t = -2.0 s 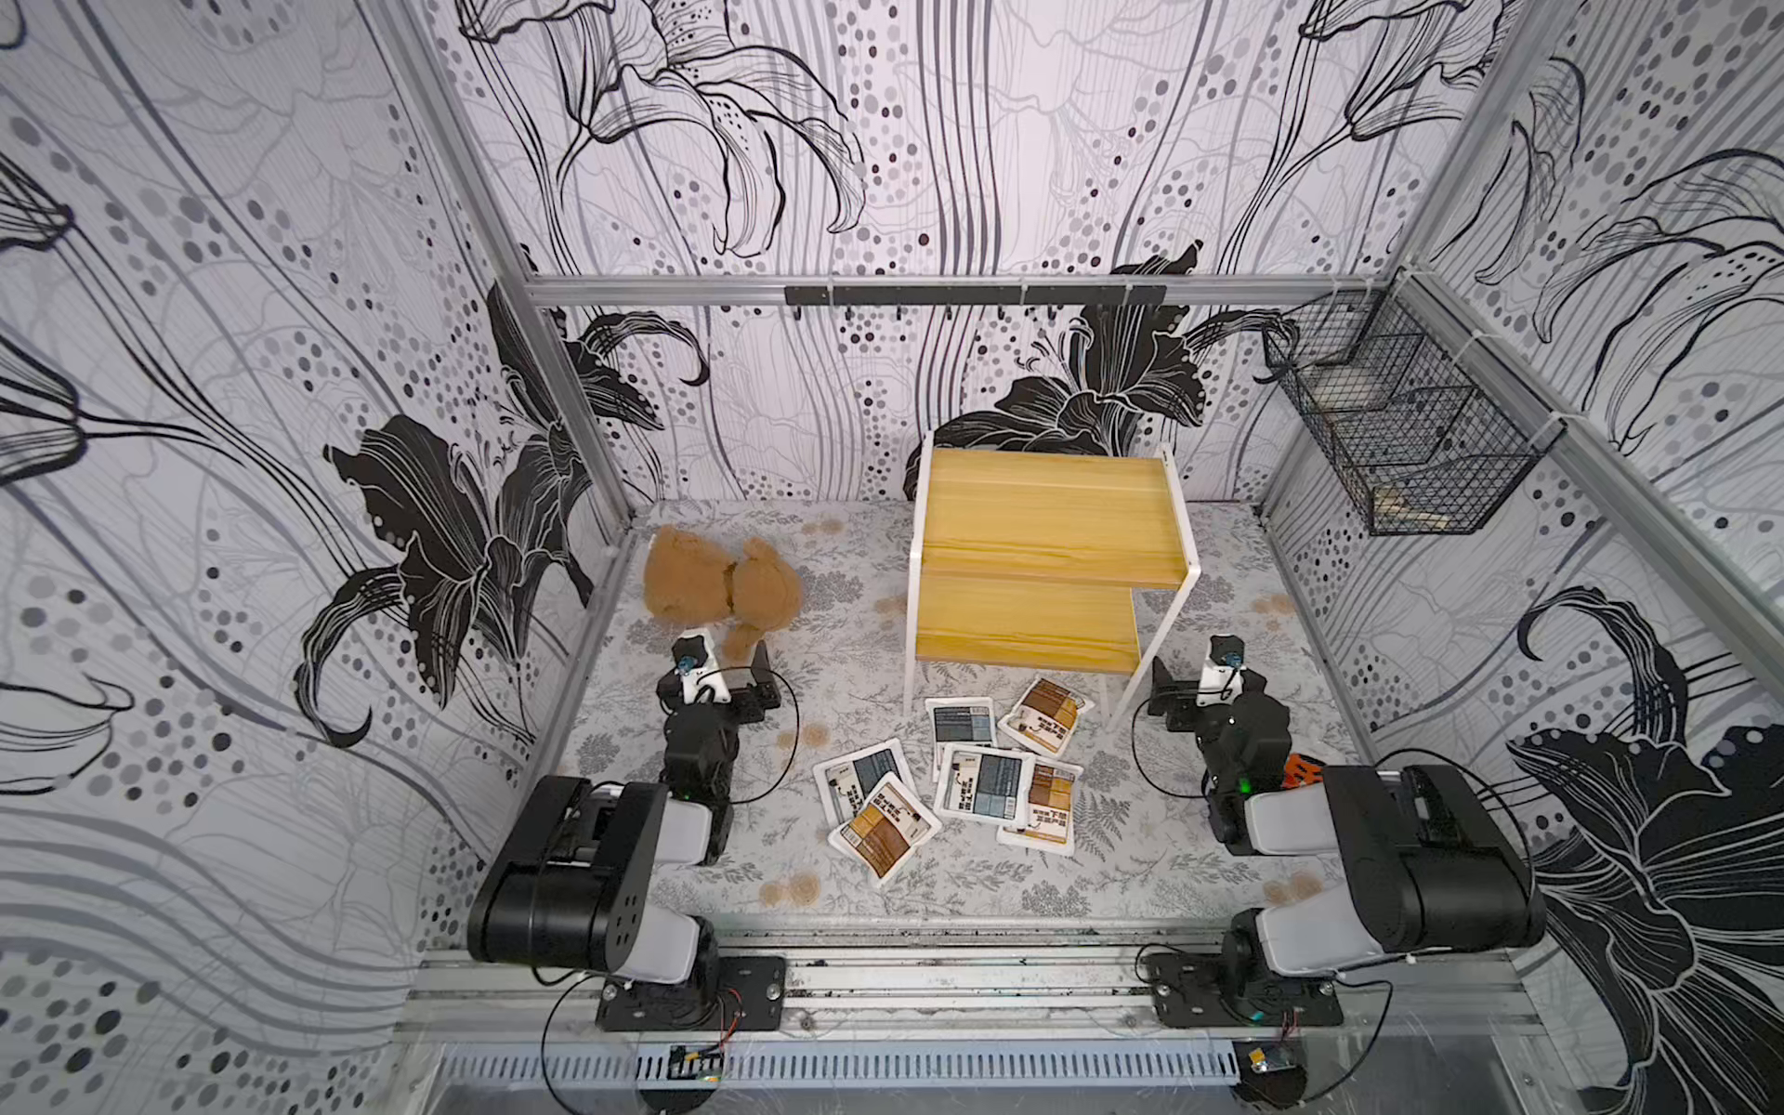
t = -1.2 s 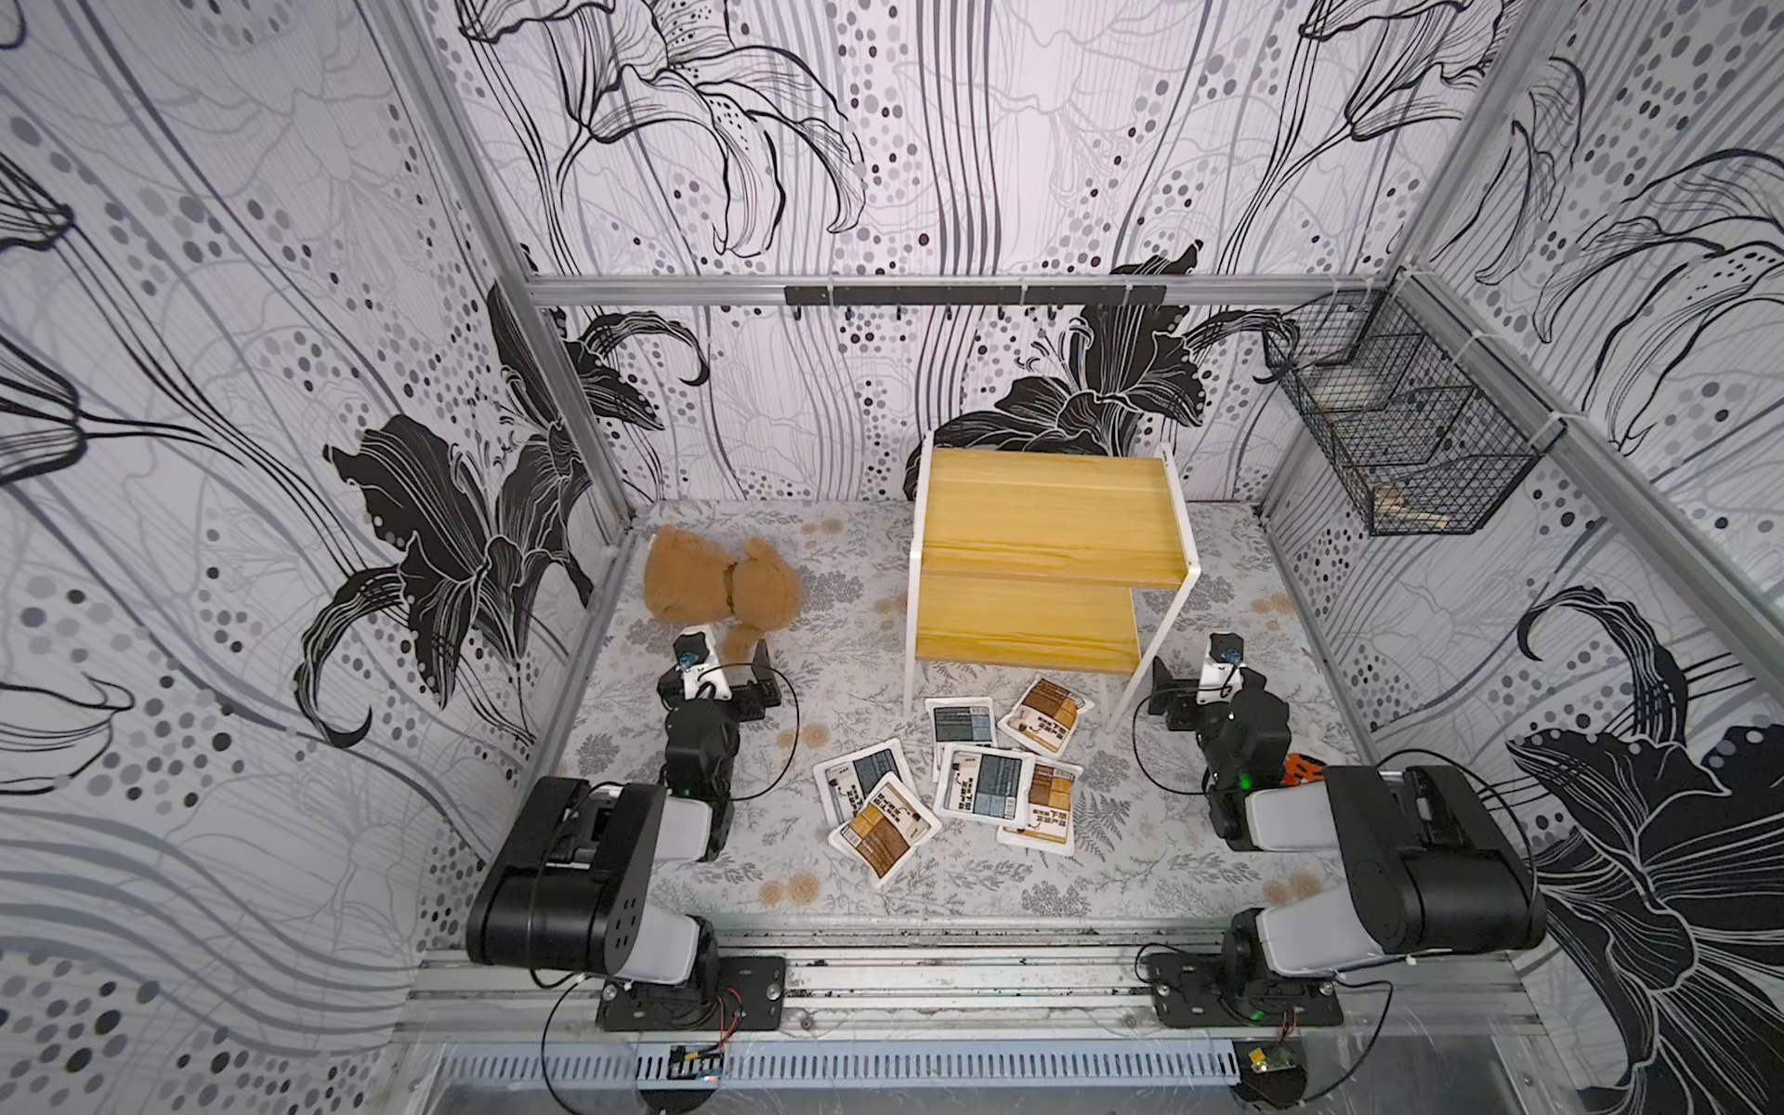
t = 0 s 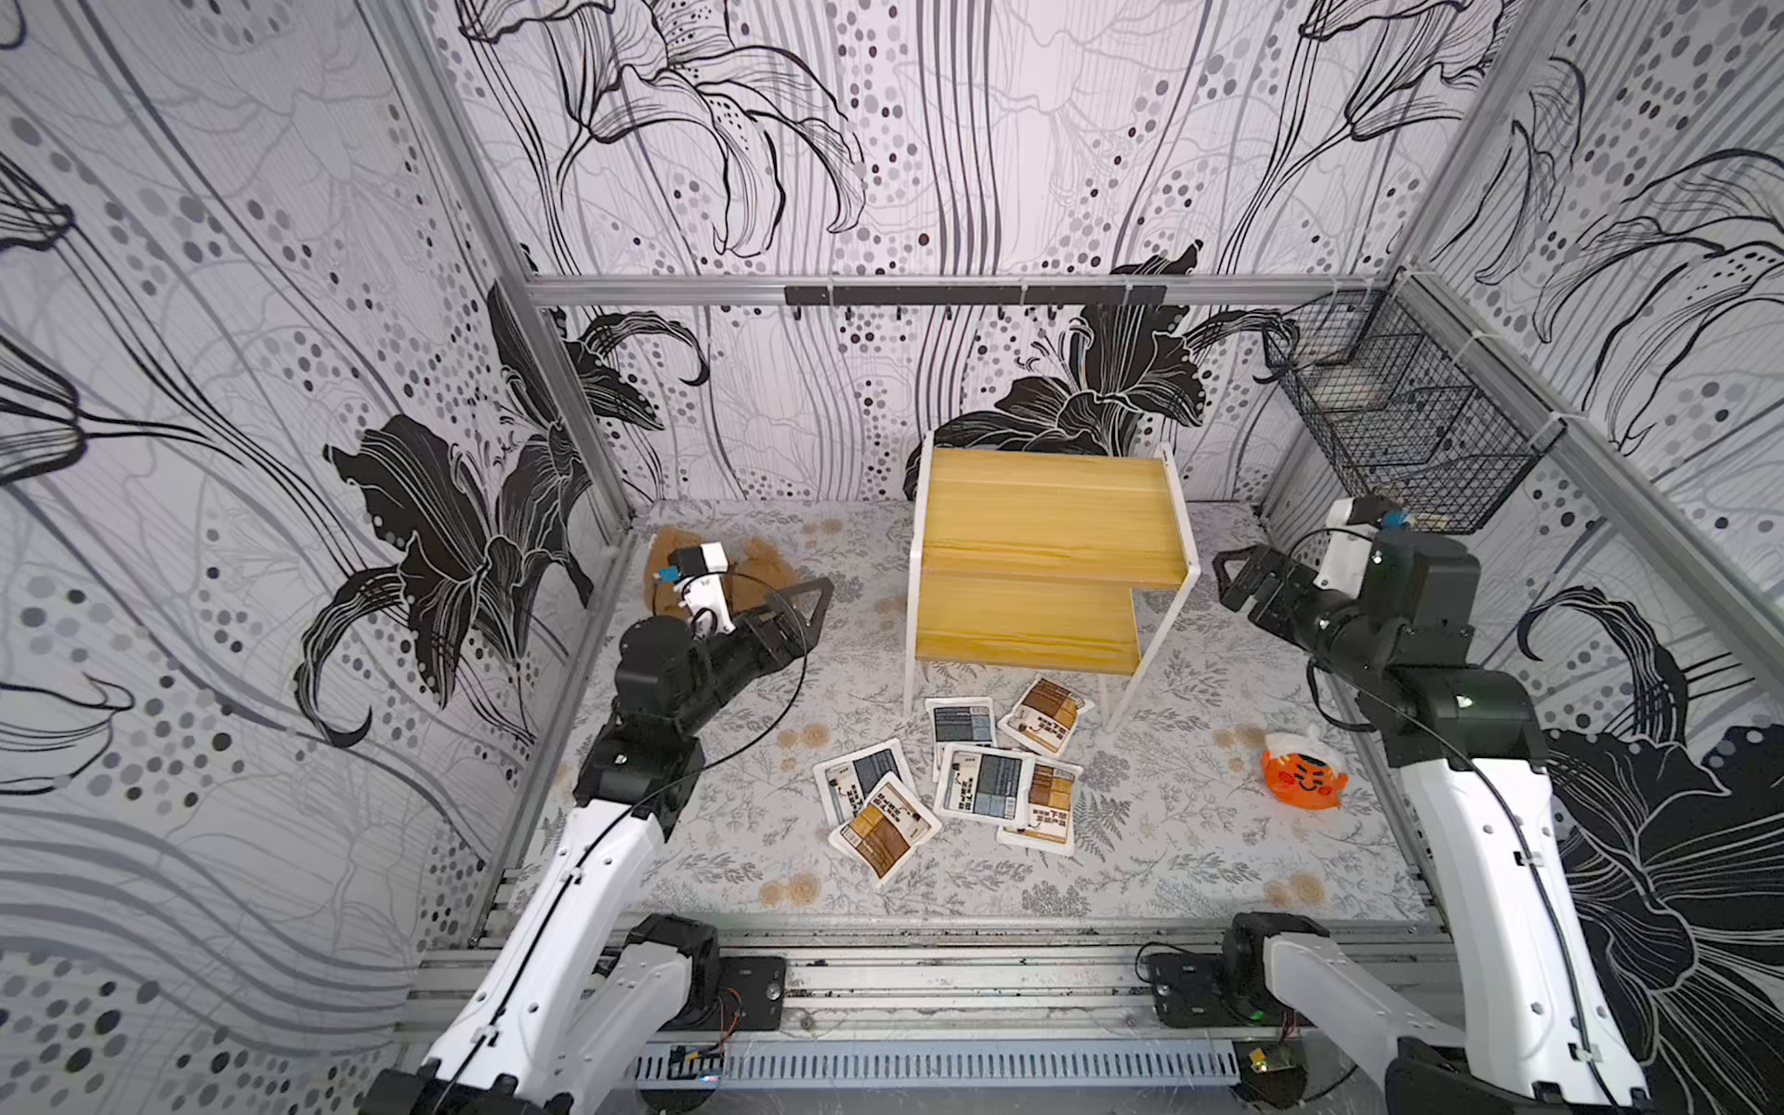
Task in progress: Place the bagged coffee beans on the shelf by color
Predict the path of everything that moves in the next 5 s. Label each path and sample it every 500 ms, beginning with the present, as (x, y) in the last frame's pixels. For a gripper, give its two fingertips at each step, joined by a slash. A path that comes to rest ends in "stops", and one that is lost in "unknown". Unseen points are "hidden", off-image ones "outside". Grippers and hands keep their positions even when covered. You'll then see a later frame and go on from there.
wooden two-tier shelf: (1043, 563) (1043, 563) (1043, 563) (1022, 552) (1002, 536) stops
robot's left gripper: (789, 602)/(829, 584) (865, 522)/(907, 510) (885, 538)/(932, 524) (889, 543)/(939, 528) (881, 539)/(934, 524) (867, 541)/(920, 525) (839, 534)/(892, 517) (838, 657)/(881, 644) (934, 797)/(980, 791) (955, 798)/(1002, 793) (951, 798)/(999, 792)
robot's right gripper: (1219, 559)/(1283, 593) (1180, 490)/(1227, 522) (1153, 511)/(1193, 546) (1099, 518)/(1140, 550) (1070, 491)/(1113, 524) (1050, 486)/(1094, 517) (1140, 473)/(1183, 509) (1142, 641)/(1184, 671) (1059, 793)/(1106, 818) (1053, 813)/(1083, 827) (1063, 815)/(1068, 818)

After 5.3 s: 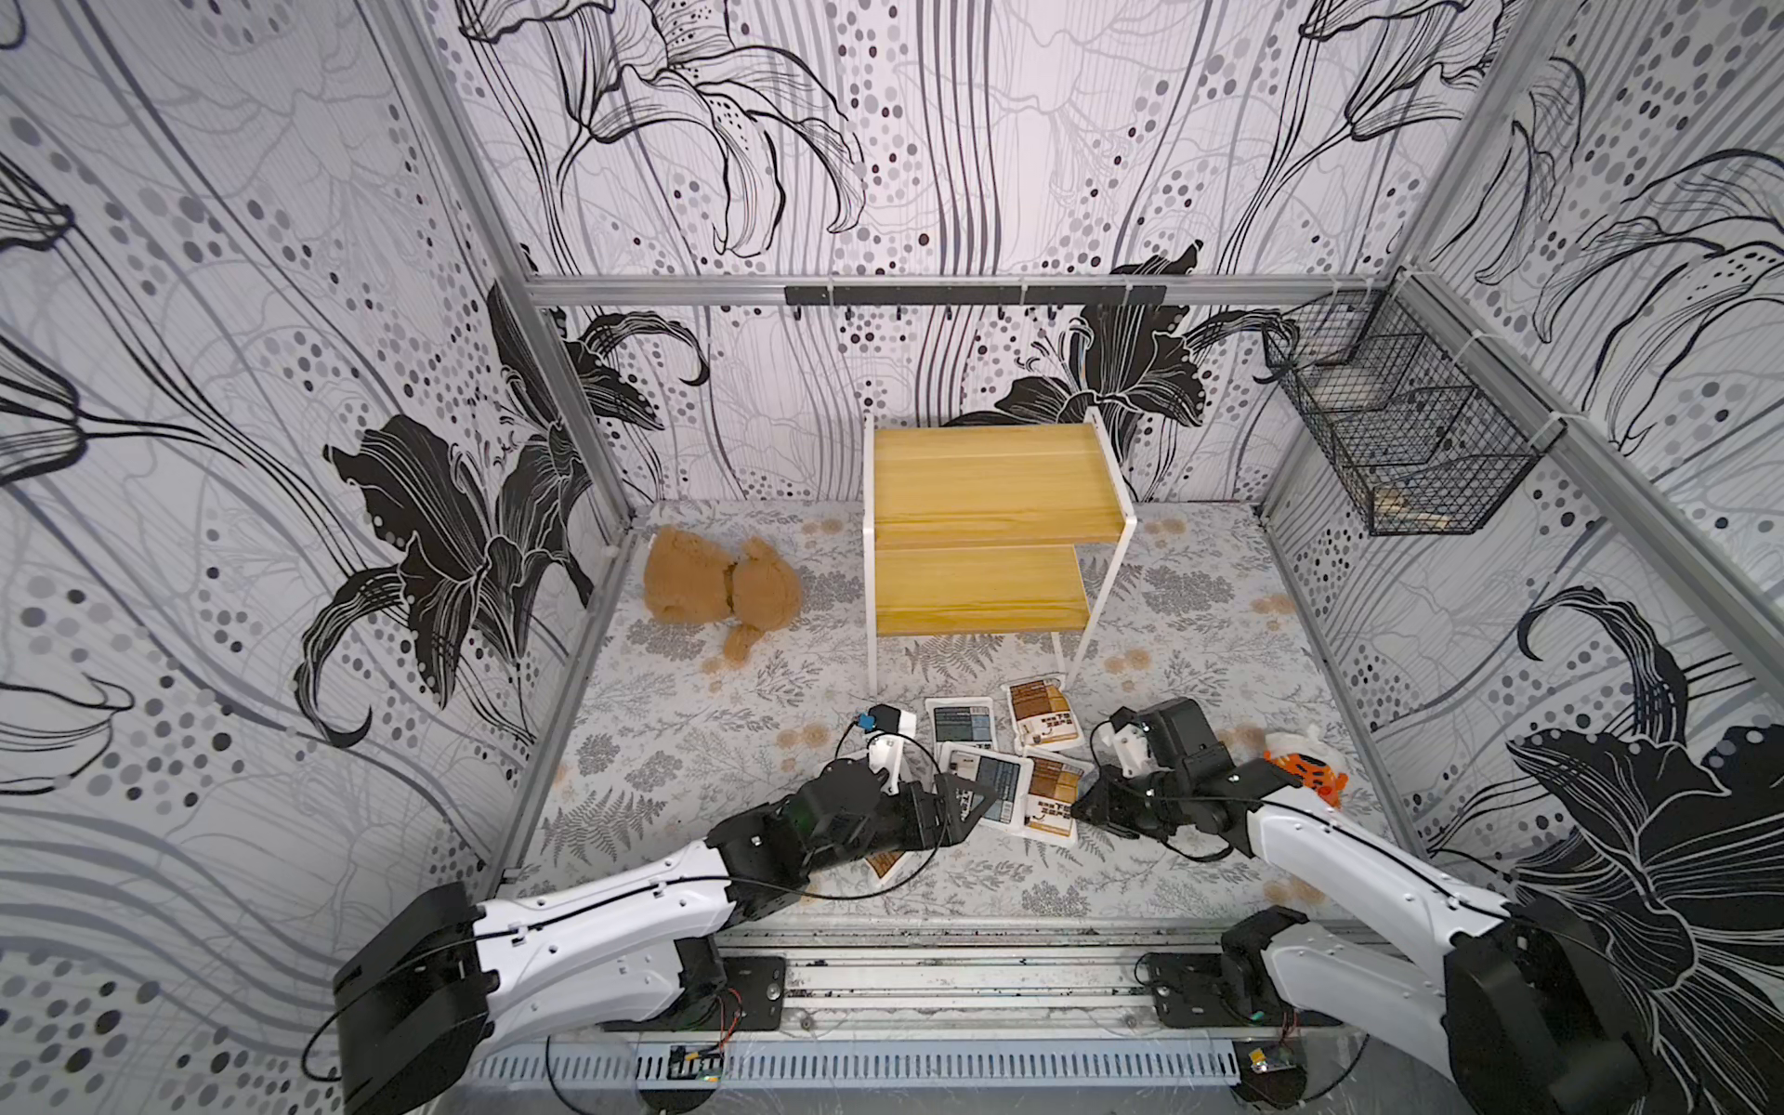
orange coffee bag: (1048, 797) (1053, 733) (1058, 669) (1028, 546) (962, 471) (931, 476) (923, 492) stops
robot's left gripper: (946, 802)/(994, 796) (950, 788)/(999, 784) (943, 742)/(982, 748) (905, 683)/(940, 697) (860, 645)/(911, 635) (828, 651)/(882, 632) (827, 666)/(880, 646) (829, 676)/(882, 656) (827, 683)/(879, 664) (825, 687)/(876, 668) (834, 701)/(884, 681)
robot's right gripper: (1072, 813)/(1073, 814) (1101, 783)/(1102, 783) (1098, 710)/(1099, 710) (1074, 572)/(1075, 573) (993, 471)/(994, 471) (969, 492)/(969, 492) (962, 496)/(963, 496) (953, 482)/(970, 493) (944, 464)/(959, 477) (943, 451)/(959, 466) (997, 484)/(1022, 495)

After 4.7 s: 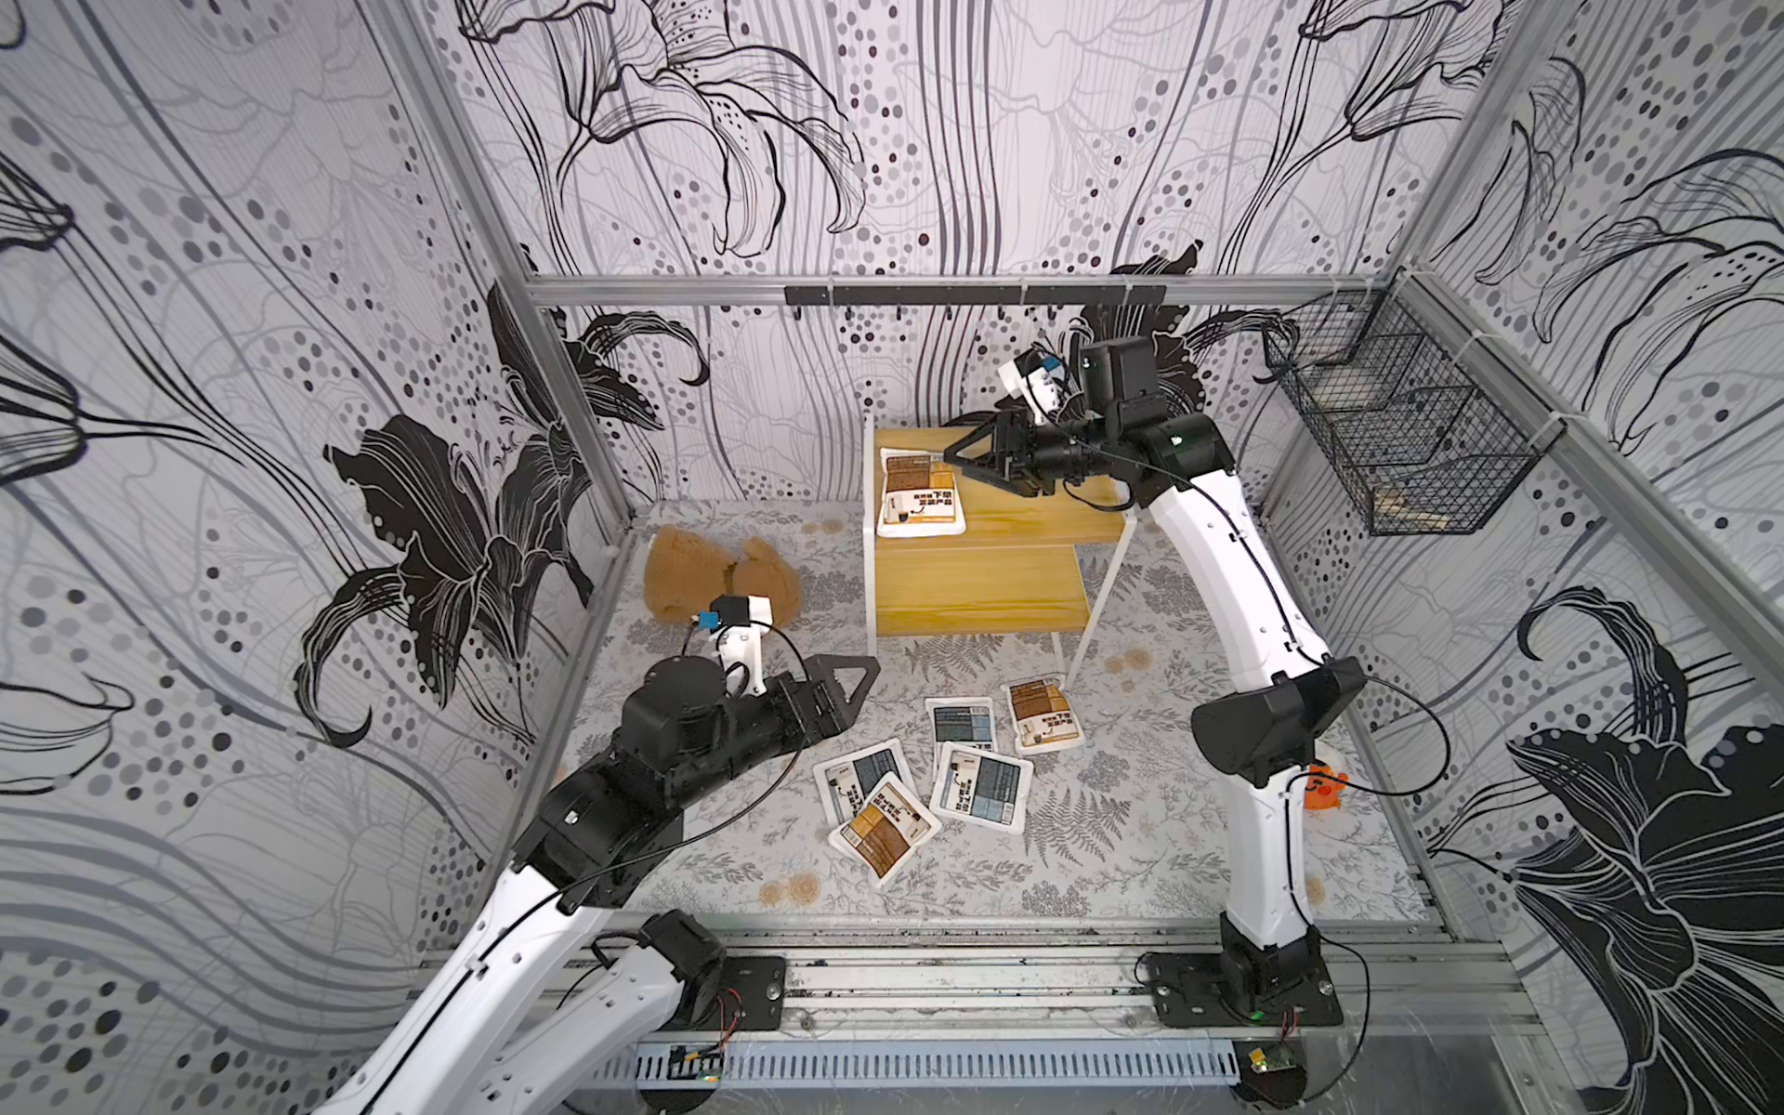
robot's left gripper: (824, 687)/(876, 668) (835, 726)/(884, 703) (824, 807)/(861, 769) (822, 838)/(857, 794) (831, 841)/(863, 800) (839, 841)/(869, 804) (846, 850)/(879, 813) (872, 815)/(914, 784) (852, 816)/(892, 785) (843, 849)/(882, 815) (856, 841)/(884, 818)
robot's right gripper: (953, 450)/(971, 465) (1012, 547)/(1037, 553) (961, 797)/(992, 797) (905, 787)/(936, 785) (898, 793)/(929, 791) (888, 802)/(917, 799) (892, 839)/(922, 837) (898, 821)/(929, 819) (882, 811)/(915, 802) (889, 809)/(923, 802) (910, 834)/(943, 829)

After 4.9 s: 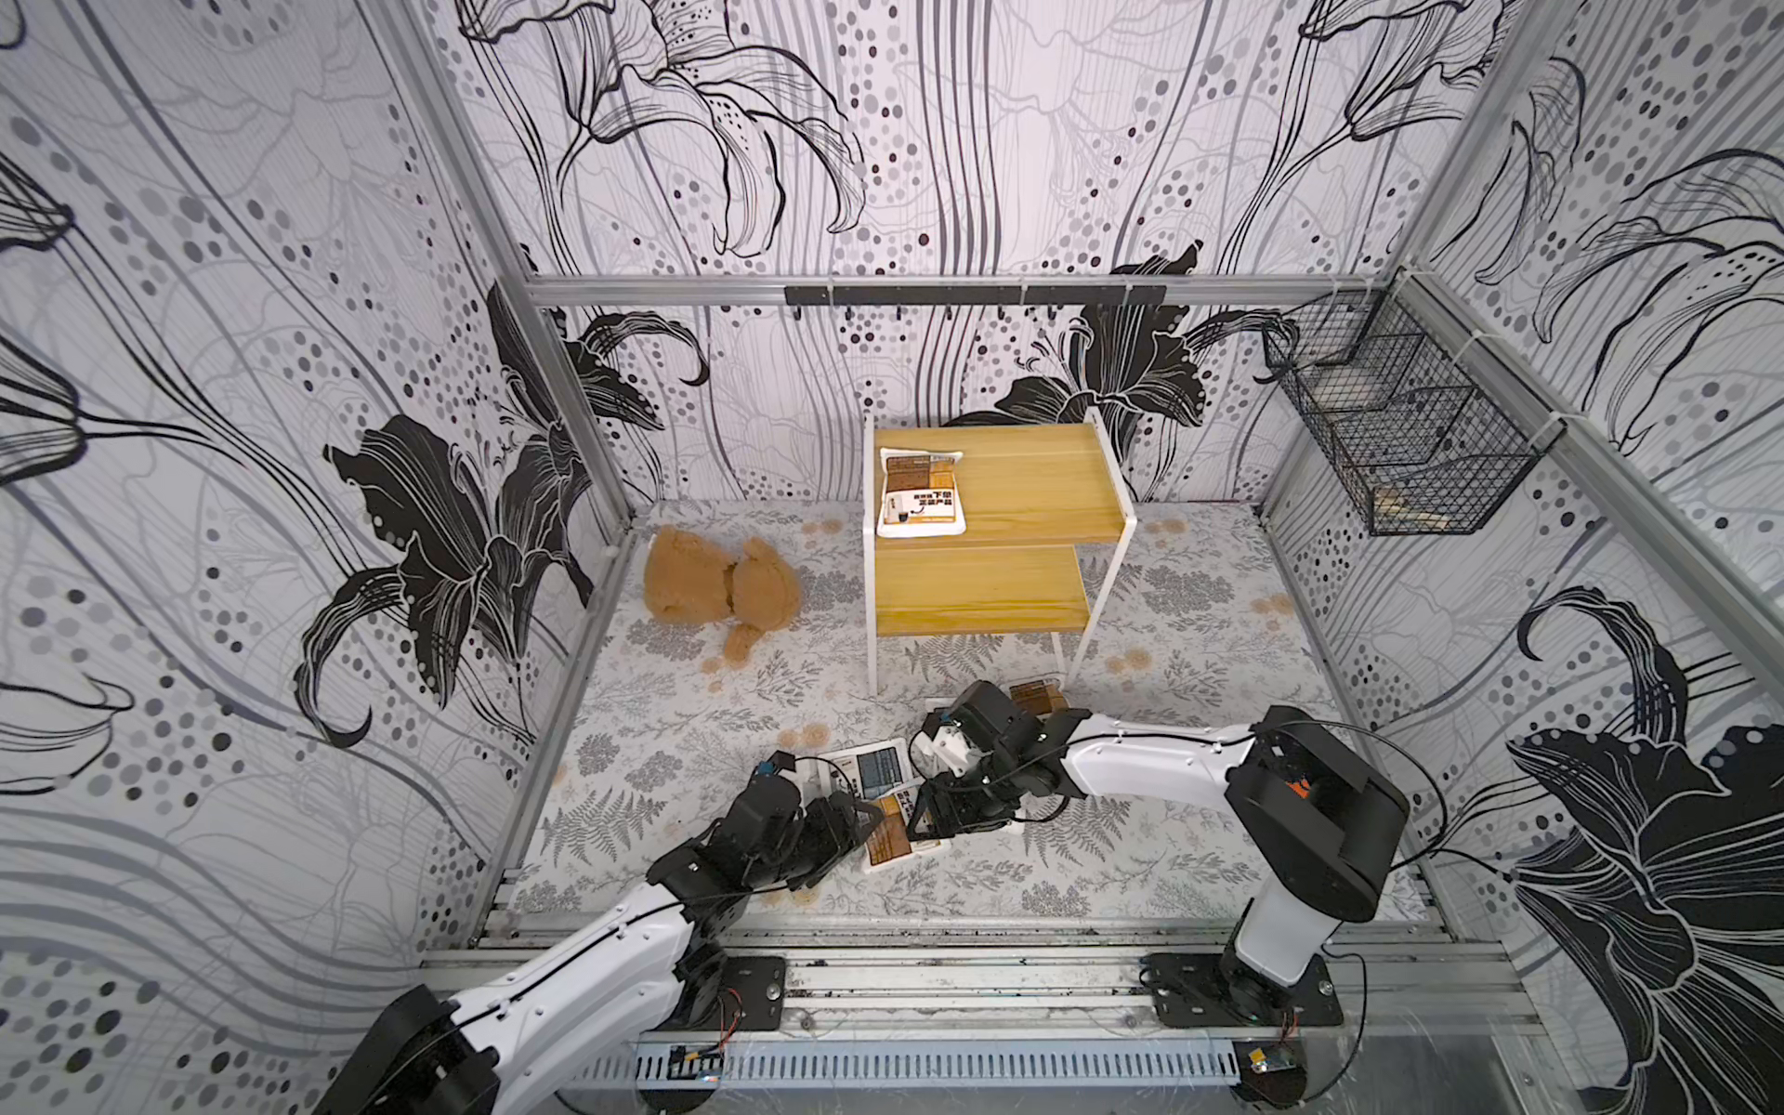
orange coffee bag: (900, 822) (904, 822) (917, 814) (952, 802) (968, 813) (975, 823) (980, 827) (984, 821) (992, 803) (997, 781) (1003, 728)
robot's left gripper: (854, 843)/(884, 818) (867, 835)/(882, 823) (889, 810)/(892, 809) (923, 786)/(924, 785) (953, 781)/(954, 781) (957, 794)/(957, 794) (961, 792)/(962, 792) (958, 783)/(967, 783) (932, 736)/(963, 732) (869, 711)/(915, 701) (854, 712)/(894, 699)
robot's right gripper: (910, 834)/(943, 829) (913, 838)/(944, 834) (921, 819)/(954, 815) (965, 788)/(998, 787) (990, 764)/(1023, 766) (987, 779)/(1003, 780) (984, 800)/(991, 799) (989, 797)/(990, 797) (1001, 788)/(1002, 788) (1006, 772)/(1007, 772) (1021, 730)/(1022, 730)

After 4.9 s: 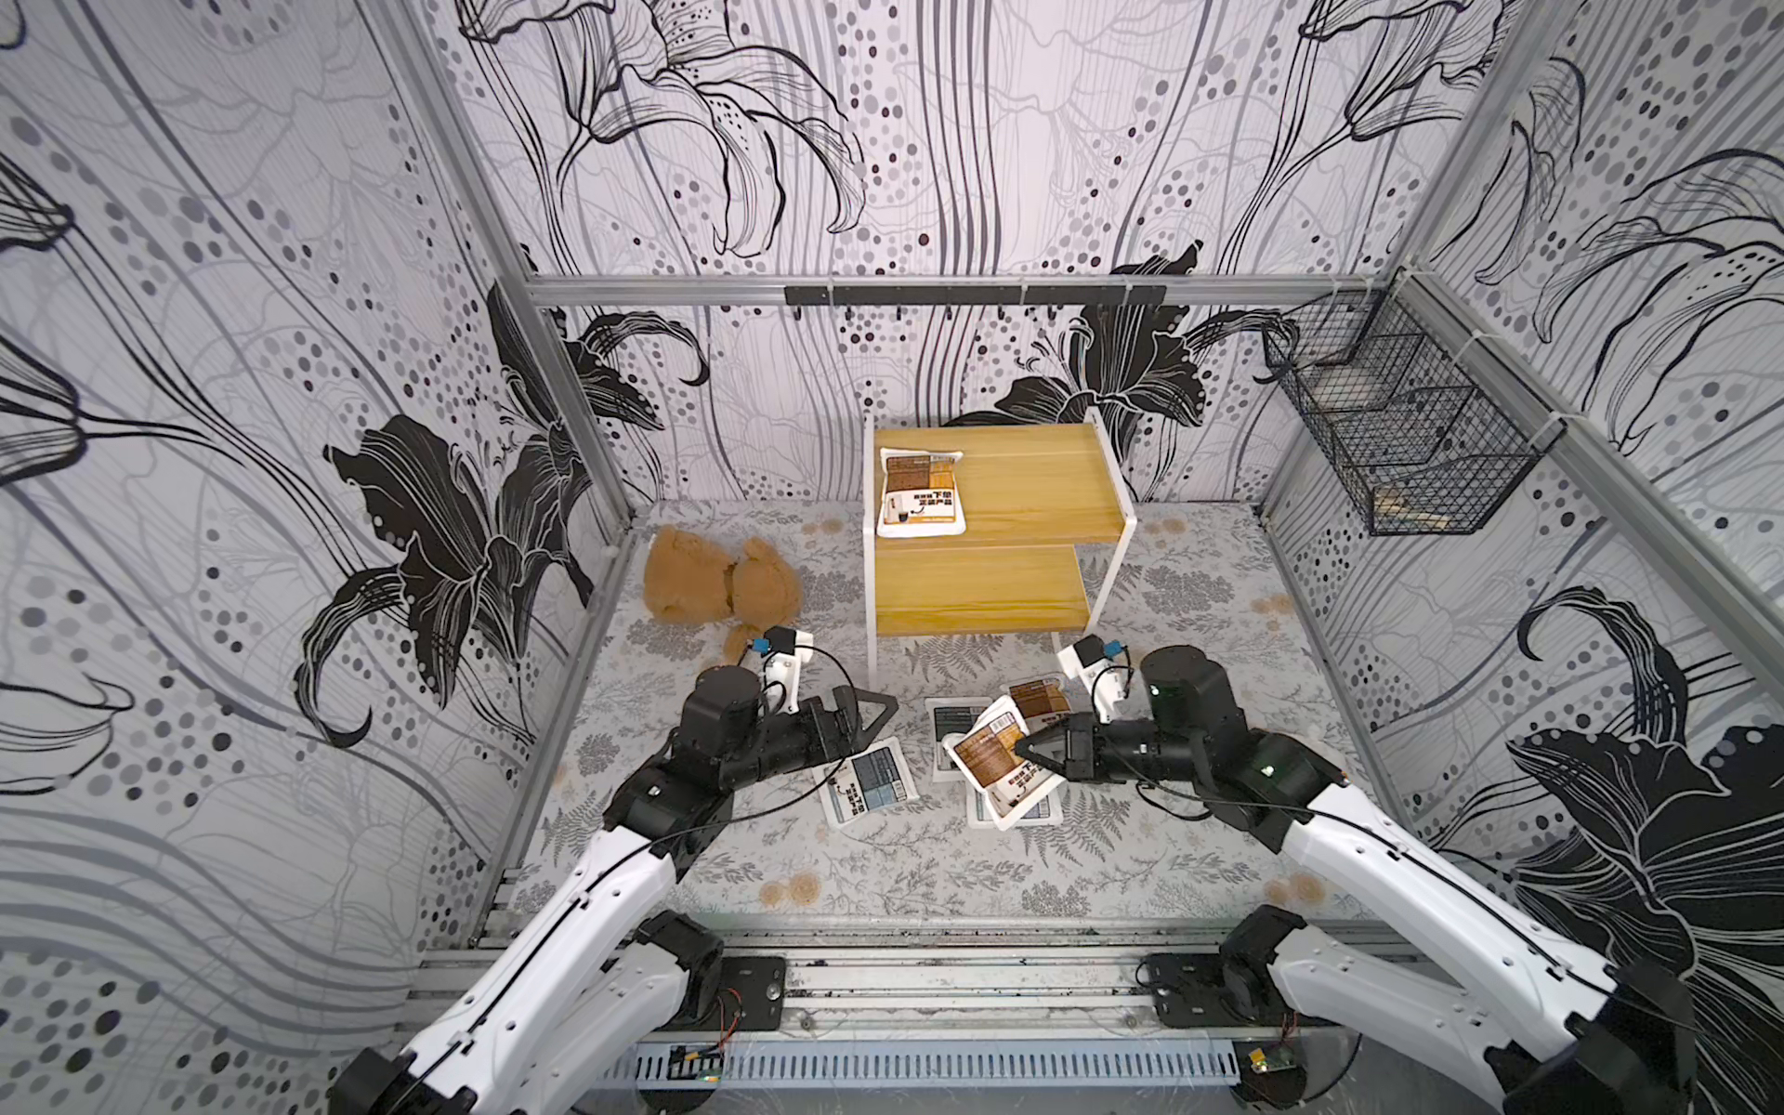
orange coffee bag: (1003, 761) (1000, 597) (1001, 459) (1011, 439) (1006, 464) stops
robot's left gripper: (854, 718)/(896, 705) (843, 690)/(880, 685) (822, 696)/(864, 689) (821, 691)/(863, 682) (820, 700)/(864, 688) (818, 703)/(862, 691) (823, 699)/(868, 686) (834, 688)/(876, 674) (860, 723)/(896, 710) (912, 764)/(950, 752) (904, 757)/(941, 744)
robot's right gripper: (1017, 749)/(1018, 749) (1033, 621)/(1033, 621) (1035, 435)/(1036, 436) (1030, 426)/(1032, 429) (1018, 454)/(1030, 468) (1014, 446)/(1036, 471) (1022, 419)/(1059, 452) (1056, 414)/(1104, 443) (1094, 586)/(1140, 611) (1070, 715)/(1112, 745) (1074, 732)/(1107, 764)

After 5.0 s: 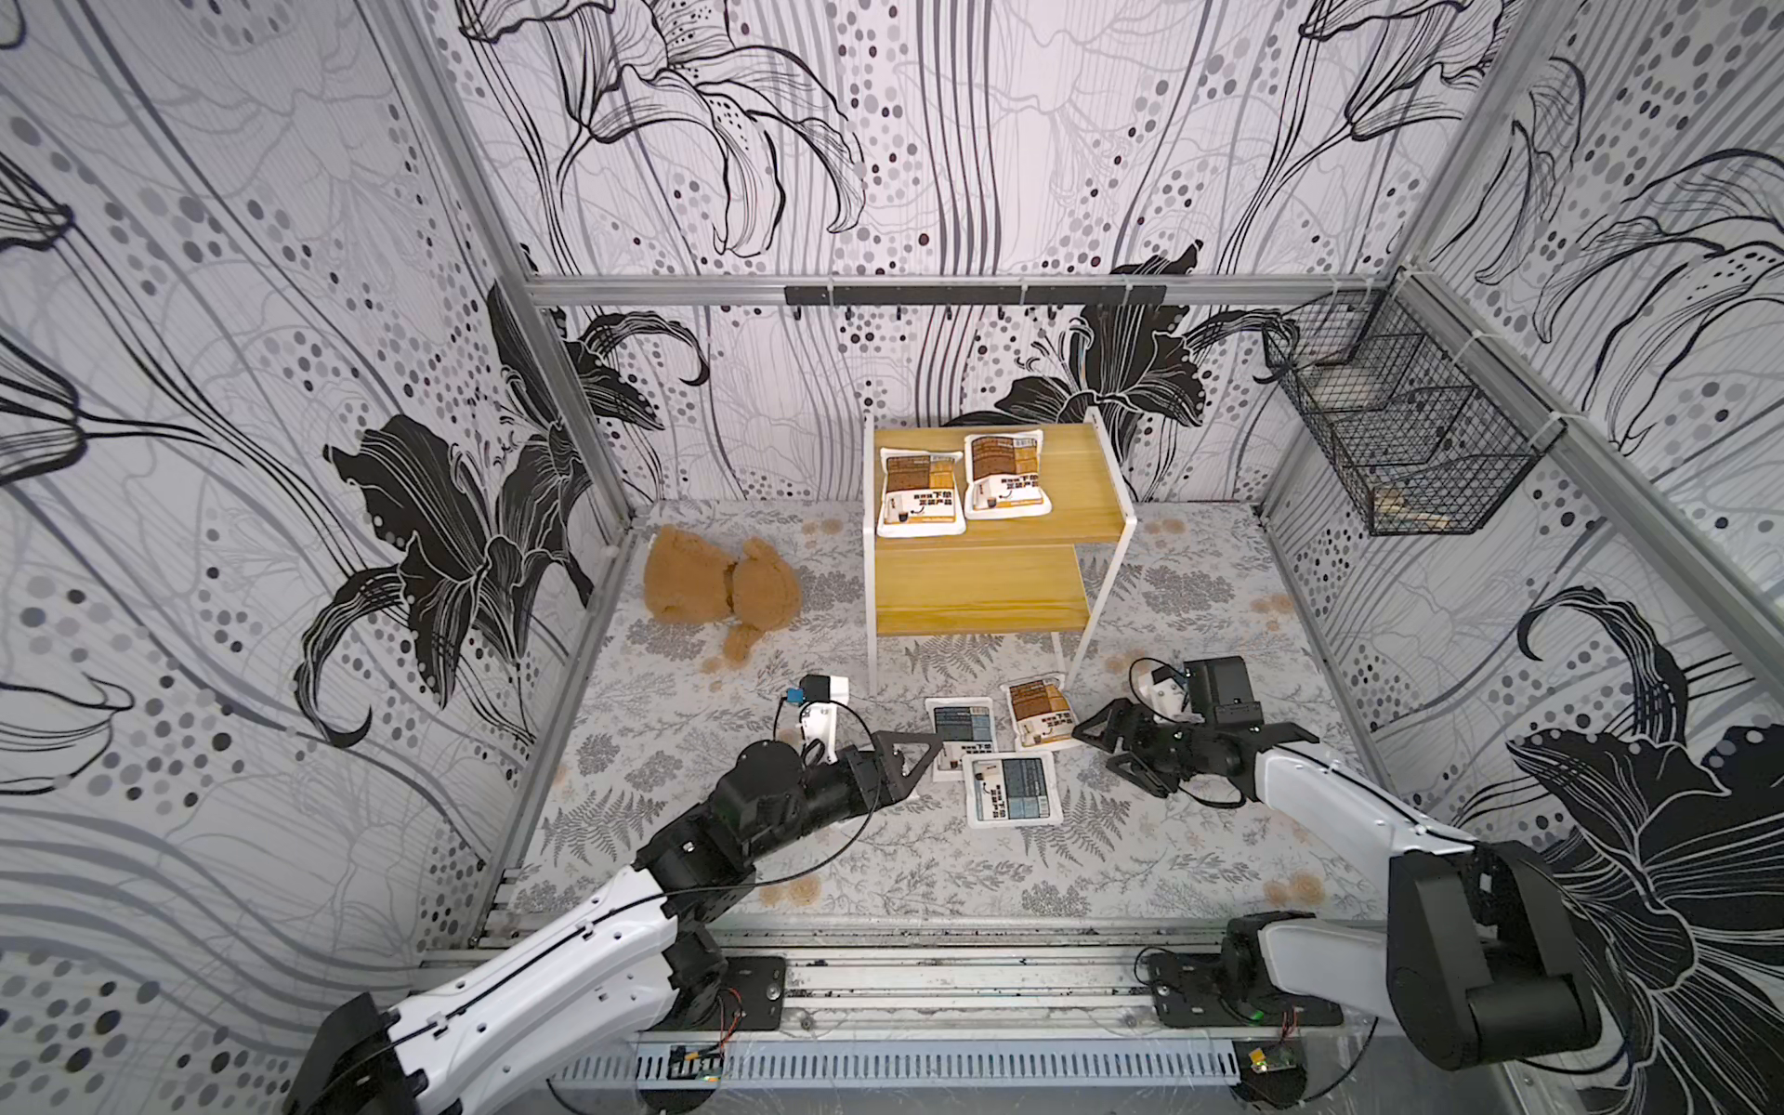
orange coffee bag: (1043, 714) (1040, 711) (1040, 711) (1043, 709) (1065, 706) (1120, 663) (1167, 529) (1128, 427) (1086, 439) (1076, 446) (1078, 460)
robot's left gripper: (904, 757)/(941, 744) (904, 761)/(942, 747) (902, 767)/(942, 752) (900, 768)/(941, 753) (899, 768)/(938, 752) (903, 767)/(941, 751) (909, 730)/(945, 718) (894, 727)/(933, 715) (883, 730)/(924, 718) stops
robot's right gripper: (1074, 732)/(1107, 764) (1065, 737)/(1091, 765) (1061, 724)/(1080, 744) (1074, 734)/(1075, 735) (1098, 723)/(1099, 723) (1143, 719)/(1144, 720) (1242, 563)/(1244, 563) (1172, 443)/(1173, 443) (1126, 458)/(1127, 458) (1120, 465)/(1122, 467) (1113, 458)/(1130, 474)

